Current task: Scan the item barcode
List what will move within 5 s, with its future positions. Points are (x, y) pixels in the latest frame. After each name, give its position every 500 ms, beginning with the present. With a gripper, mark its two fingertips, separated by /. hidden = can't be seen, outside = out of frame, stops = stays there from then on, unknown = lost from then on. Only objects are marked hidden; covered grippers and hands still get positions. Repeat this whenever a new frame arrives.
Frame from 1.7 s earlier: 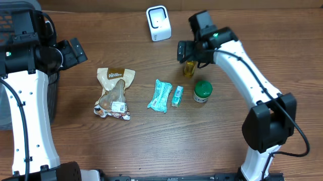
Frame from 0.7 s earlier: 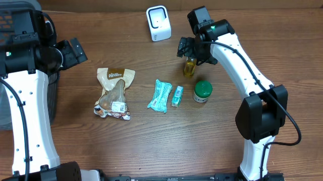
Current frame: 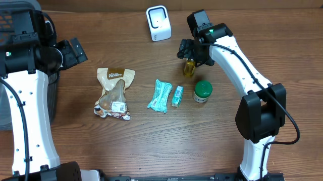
yellow liquid bottle: (190, 66) (190, 66) (190, 66) (194, 62) (202, 56) (199, 55) (192, 60) (184, 65) (179, 69) (185, 83) (187, 93)
robot's right gripper: (183, 55)/(202, 61) (185, 58)/(201, 62) (182, 60)/(198, 63) (188, 61)/(196, 63) (211, 51)/(214, 54) (212, 51)/(212, 53) (212, 51)/(212, 53) (198, 59)/(199, 60) (190, 63)/(191, 65) (202, 73)/(203, 73) (198, 90)/(197, 90)

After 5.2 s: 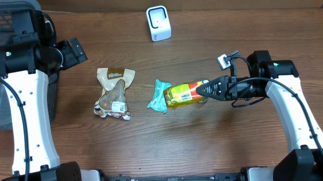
yellow liquid bottle: (186, 94) (186, 95) (187, 94) (188, 92) (191, 80) (193, 35) (191, 6) hidden hidden (166, 5) (162, 10)
robot's right gripper: (198, 90)/(197, 91) (198, 91)/(197, 91) (197, 89)/(198, 89) (197, 89)/(199, 89) (198, 77)/(202, 78) (201, 32)/(209, 31) (199, 3)/(207, 2) (175, 8)/(181, 4) (164, 10)/(168, 4) (161, 13)/(165, 8) (158, 19)/(162, 13)

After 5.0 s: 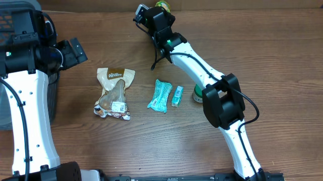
yellow liquid bottle: (162, 10) (162, 10) hidden hidden (260, 74) (259, 74) hidden (259, 74) stops
teal wipes packet: (160, 96) (160, 96) (160, 96) (160, 96) (160, 96) (160, 96) (160, 96) (160, 96) (157, 97) (154, 97) (153, 98)
robot's right gripper: (158, 19)/(162, 13) (158, 19)/(162, 13) outside (251, 48)/(258, 50) (254, 69)/(267, 74) (247, 40)/(273, 52) (186, 68)/(198, 70) (156, 91)/(157, 91) (159, 93)/(159, 93) (151, 97)/(151, 97) (152, 99)/(153, 98)

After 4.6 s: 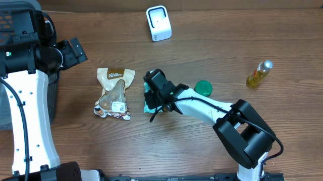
robot's right gripper: (149, 98)/(150, 98) (153, 99)/(155, 98) (153, 100)/(157, 99) (147, 102)/(158, 99) (151, 106)/(163, 103) (153, 106)/(160, 104) (154, 108)/(159, 107) (153, 109)/(159, 107) (146, 102)/(157, 99) (149, 92)/(165, 88) (147, 97)/(162, 94)

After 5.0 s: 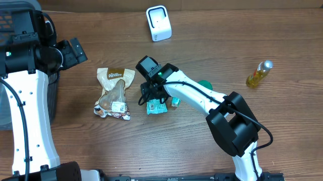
teal wipes packet: (156, 99) (152, 100) (148, 101) (144, 102) (144, 102) (143, 102) stops
robot's right gripper: (147, 97)/(162, 94) (139, 100)/(155, 98) (133, 98)/(149, 96) (144, 88)/(159, 85) (155, 93)/(155, 93) (157, 103)/(159, 103) (150, 104)/(156, 103) (160, 91)/(183, 89) (170, 83)/(194, 86) (188, 67)/(212, 74) (195, 74)/(215, 88)

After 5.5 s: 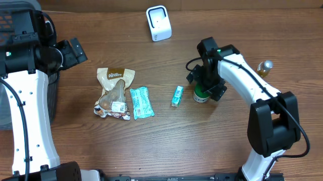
robot's right gripper: (192, 83)/(211, 98) (195, 88)/(211, 100) (196, 89)/(210, 99) (196, 92)/(209, 97) (195, 93)/(215, 93) (194, 92)/(216, 93) (195, 92)/(216, 94) (194, 94)/(214, 96) (195, 92)/(213, 94) (195, 91)/(212, 94) (195, 94)/(213, 96)

